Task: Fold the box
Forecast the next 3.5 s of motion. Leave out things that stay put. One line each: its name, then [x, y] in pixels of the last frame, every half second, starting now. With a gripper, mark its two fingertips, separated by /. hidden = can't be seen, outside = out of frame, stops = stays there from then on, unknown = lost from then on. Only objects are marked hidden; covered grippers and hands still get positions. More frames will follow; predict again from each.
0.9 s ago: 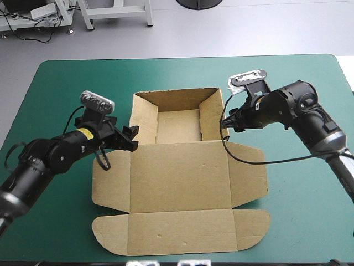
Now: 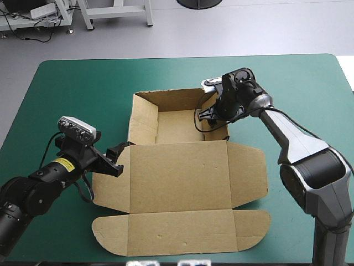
brown cardboard box: [180, 175] [195, 170] [232, 157] [276, 145] [285, 142] stops
left gripper: [125, 143]/[101, 132] [125, 146]/[101, 135] [125, 147]/[101, 135] [124, 147]/[100, 136] [124, 148]/[100, 137] [124, 150]/[100, 138] [121, 160]/[97, 147] [117, 177]/[94, 166]
right gripper: [214, 125]/[226, 122] [229, 119]/[233, 118] [268, 113]/[272, 112] [328, 118]/[332, 118] [338, 112]/[349, 114] [335, 102]/[353, 106] [293, 104]/[313, 92] [267, 169]/[289, 159]

